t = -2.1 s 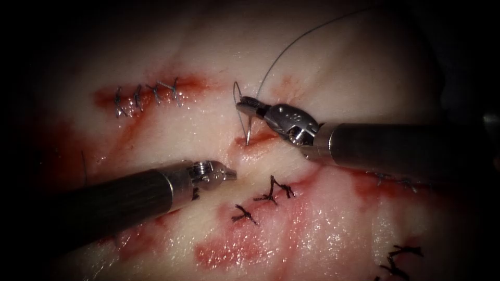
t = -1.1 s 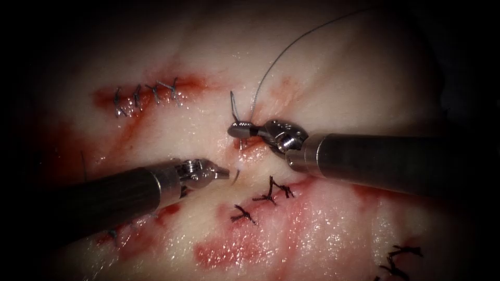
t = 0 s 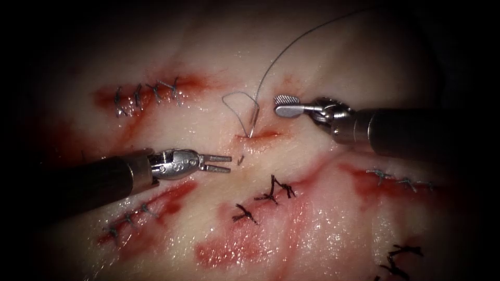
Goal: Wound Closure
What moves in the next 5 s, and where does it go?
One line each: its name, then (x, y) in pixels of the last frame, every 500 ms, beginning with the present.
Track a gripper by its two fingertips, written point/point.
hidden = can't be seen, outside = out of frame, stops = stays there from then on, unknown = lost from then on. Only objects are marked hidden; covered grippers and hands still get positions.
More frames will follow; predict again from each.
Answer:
curved suture needle: (248, 138) (248, 138) (245, 145) (235, 161) (219, 166) (207, 172) (199, 180) (187, 165) (152, 160) (99, 143) (95, 142)
thin suture thread: (273, 63) (272, 64) (272, 66) (274, 62) (277, 58) (277, 58) (276, 60) (266, 84) (254, 118) (249, 132) (248, 134)
left gripper: (232, 159)/(230, 171) (238, 148)/(237, 173) (246, 155)/(245, 163) (234, 168)/(233, 177) (217, 174)/(215, 184) (204, 183)/(202, 194) (195, 195)/(192, 207) (185, 184)/(184, 195) (157, 178)/(158, 189) (105, 161)/(108, 172) (102, 160)/(104, 171)
right gripper: (276, 98)/(276, 111) (284, 97)/(284, 108) (276, 99)/(276, 115) (266, 115)/(268, 143) (253, 127)/(258, 159) (243, 137)/(247, 160) (237, 144)/(238, 154) (222, 168)/(222, 175) (193, 192)/(194, 205) (208, 163)/(210, 198) (229, 146)/(230, 174)

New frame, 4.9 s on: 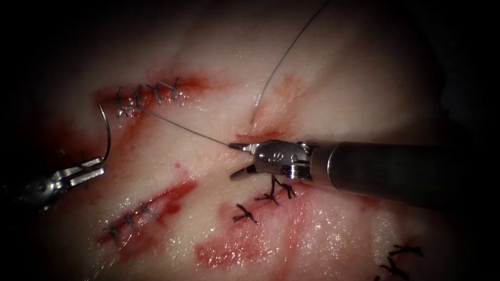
curved suture needle: (95, 142) (96, 143) (102, 130) (98, 109) (81, 98) (66, 100) (68, 104) (78, 110) (87, 119) (89, 130) (83, 133)
thin suture thread: (248, 134) (248, 134) (241, 154) (214, 154) (204, 139) (201, 136) (199, 140) (193, 156) (185, 169) (181, 173) (174, 175)
left gripper: (102, 160)/(104, 171) (104, 161)/(106, 172) (110, 146)/(114, 156) (106, 123)/(111, 133) (89, 111)/(95, 121) (73, 111)/(80, 120) (76, 115)/(82, 124) (89, 124)/(95, 134) (98, 136)/(103, 146) (100, 146)/(105, 156) (94, 151)/(100, 160)
right gripper: (229, 145)/(230, 177) (230, 147)/(230, 163) (224, 167)/(223, 173) (192, 193)/(193, 212) (191, 181)/(194, 217) (225, 146)/(224, 179) (229, 146)/(227, 158) (220, 165)/(218, 171) (211, 182)/(209, 189) (206, 191)/(205, 198) (203, 194)/(203, 207)

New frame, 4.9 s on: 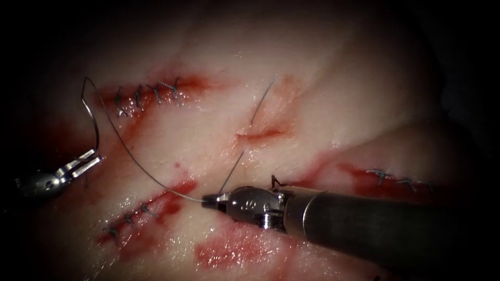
curved suture needle: (84, 133) (83, 133) (84, 133) (85, 134) (85, 135) (84, 144) (86, 194) stops
thin suture thread: (176, 176) (169, 172) (169, 172) (169, 172) (167, 171) (163, 169) (155, 168) stops
left gripper: (95, 151)/(100, 160) (93, 151)/(98, 160) (94, 151)/(100, 160) (96, 152)/(101, 161) (95, 153)/(101, 163) (87, 160)/(96, 175) (48, 164)/(80, 212) (59, 153)/(94, 208) (127, 137)/(141, 187) (124, 141)/(132, 171) (122, 145)/(124, 154)
right gripper: (202, 197)/(202, 205) (207, 180)/(210, 215) (246, 126)/(239, 149) (267, 95)/(255, 110) (260, 100)/(252, 111) (250, 100)/(247, 110) (247, 98)/(243, 112) (253, 94)/(245, 119) (268, 99)/(260, 126) (268, 102)/(261, 130) (268, 105)/(261, 133)

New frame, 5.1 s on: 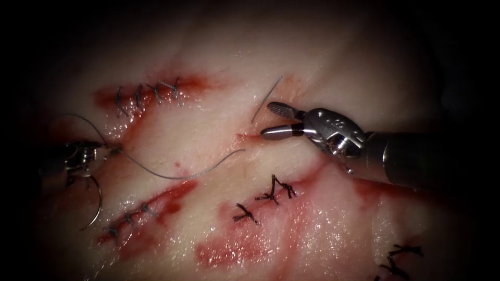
curved suture needle: (86, 194) (95, 196) (99, 197) (100, 198) (106, 199) (110, 199) (110, 199) (111, 197) (116, 194) (120, 192) (126, 190)
thin suture thread: (155, 168) (169, 148) (176, 146) (181, 145) (193, 136) (201, 129) (202, 127) (204, 127) (210, 121) (217, 115) (221, 116)
left gripper: (121, 146)/(123, 151) (151, 129)/(153, 136) (175, 135)/(177, 143) (180, 133)/(183, 146) (172, 111)/(180, 143) (178, 96)/(185, 130) (186, 100)/(188, 112) (188, 102)/(190, 109) (194, 96)/(197, 104) (200, 90)/(203, 98) (213, 95)/(217, 102)
right gripper: (268, 105)/(261, 133) (258, 124)/(254, 156) (225, 133)/(216, 161) (225, 146)/(222, 152) (232, 148)/(230, 155) (238, 148)/(234, 156) (234, 148)/(231, 161) (230, 145)/(227, 164) (231, 137)/(229, 151) (233, 130)/(232, 139) (214, 131)/(214, 139)

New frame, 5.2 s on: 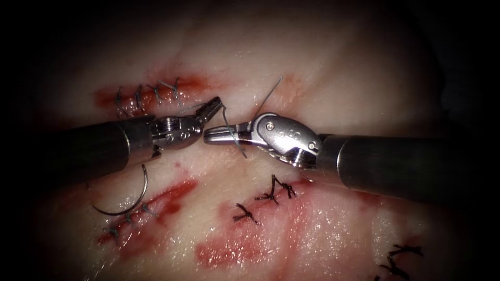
curved suture needle: (128, 190) (128, 190) (122, 196) hidden (121, 195) (136, 188) (151, 180) (155, 177) stops
thin suture thread: (222, 117) (221, 122) (228, 124) (227, 138) (225, 128) (232, 118) (236, 115) (236, 120) (239, 123) (245, 126) (252, 123)
left gripper: (219, 98)/(223, 105) (216, 122)/(219, 128) (218, 128)/(222, 134) (216, 141)/(220, 148) (211, 114)/(214, 122) (222, 96)/(225, 104) (231, 91)/(232, 99) (229, 105)/(230, 112) (229, 121)/(231, 128) (237, 130)/(239, 137) (247, 124)/(250, 131)
right gripper: (205, 132)/(205, 140) (196, 112)/(195, 120) (213, 91)/(207, 115) (224, 95)/(217, 123) (225, 109)/(219, 138) (219, 121)/(216, 149) (214, 131)/(215, 157) (213, 129)/(215, 151) (221, 111)/(223, 135) (238, 108)/(231, 132) (254, 103)/(241, 123)

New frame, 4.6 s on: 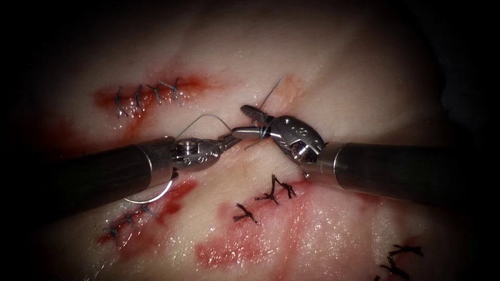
curved suture needle: (155, 178) (155, 178) (160, 178) (164, 177) (166, 176) (165, 176) (160, 176) (186, 150) (210, 122) (209, 88) (205, 65)
thin suture thread: (247, 126) (253, 123) (260, 118) (262, 114) (261, 111) (254, 108) (233, 98) (227, 78) (229, 64) (232, 62) (236, 67)
left gripper: (239, 132)/(241, 139) (249, 122)/(252, 129) (260, 113)/(263, 120) (266, 109)/(269, 115) (266, 104)/(270, 111) (255, 99)/(258, 106) (230, 80)/(233, 87) (225, 36)/(227, 43) outside outside outside
right gripper: (241, 108)/(232, 132) (258, 102)/(243, 121) (268, 94)/(252, 108) (271, 88)/(255, 99) (271, 84)/(261, 91) (264, 87)/(260, 92) (253, 106)/(249, 112) (246, 122)/(241, 129) (242, 138)/(237, 144) (245, 144)/(241, 150) (245, 146)/(241, 152)

